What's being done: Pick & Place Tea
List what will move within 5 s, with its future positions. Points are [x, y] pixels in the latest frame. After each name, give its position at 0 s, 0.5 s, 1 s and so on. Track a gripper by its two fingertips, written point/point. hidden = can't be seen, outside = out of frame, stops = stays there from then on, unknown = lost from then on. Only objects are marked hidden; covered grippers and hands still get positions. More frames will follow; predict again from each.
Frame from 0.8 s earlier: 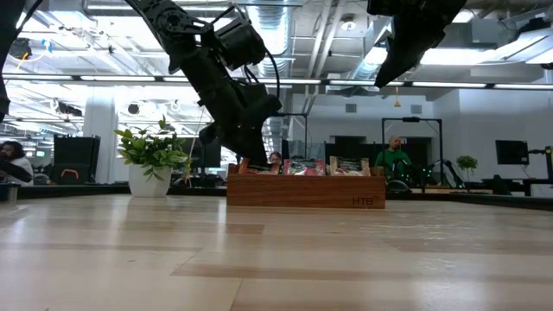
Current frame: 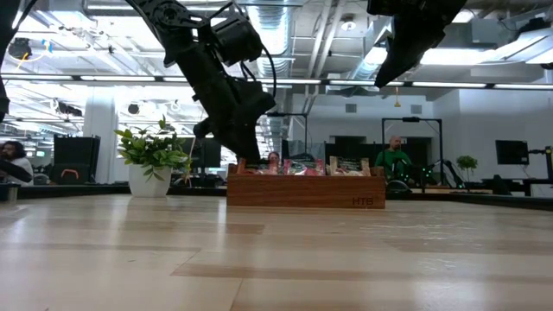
robot's left gripper: [251, 159]/[257, 159] [245, 131]/[251, 129] [221, 80]/[225, 74] [193, 35]/[195, 27] [163, 79]/[164, 70] [154, 44]/[149, 33] [142, 55]/[137, 44] [141, 67]/[135, 57] [141, 66]/[136, 57] [145, 74]/[141, 66] [145, 81]/[140, 73]
robot's right gripper: [378, 83]/[376, 87] [380, 84]/[378, 88] [417, 57]/[413, 62] [475, 29]/[470, 41] [511, 3]/[505, 19] outside/[505, 14] outside/[485, 15] [479, 32]/[465, 48] [472, 43]/[458, 58] [483, 42]/[467, 56] [483, 41]/[467, 56]

